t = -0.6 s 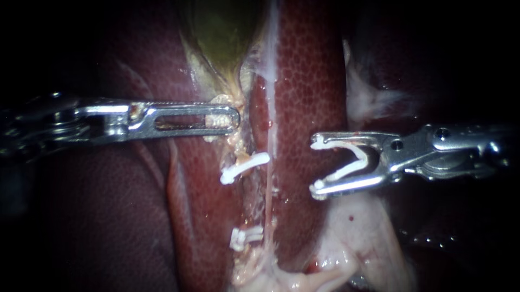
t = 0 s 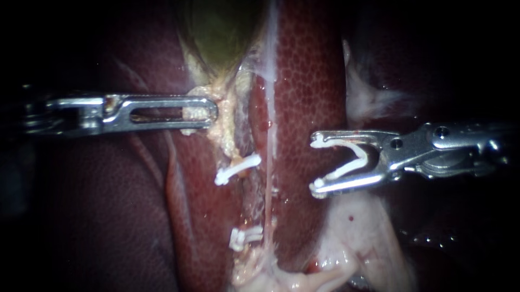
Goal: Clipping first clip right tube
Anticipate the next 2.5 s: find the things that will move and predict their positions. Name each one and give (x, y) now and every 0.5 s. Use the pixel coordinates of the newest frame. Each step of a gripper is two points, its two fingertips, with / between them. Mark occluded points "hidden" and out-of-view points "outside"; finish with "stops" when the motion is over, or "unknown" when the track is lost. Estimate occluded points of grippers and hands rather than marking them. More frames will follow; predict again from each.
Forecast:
gallbladder neck tissue: (218, 112) (208, 108) (199, 104) (193, 101) stops
open white clip: (341, 161) (326, 170) (311, 179) (297, 189) (283, 201) (268, 212)
closed white clip: (237, 169) (225, 167) (213, 165) (206, 164) stops
left gripper: (218, 110)/(215, 114) (203, 103)/(201, 108) (188, 97)/(186, 101) (180, 92)/(177, 97) stops
right gripper: (313, 137)/(311, 192) (300, 147)/(297, 199) (287, 157)/(284, 207) (273, 169)/(270, 215) (260, 182)/(257, 224) (247, 196)/(244, 234)

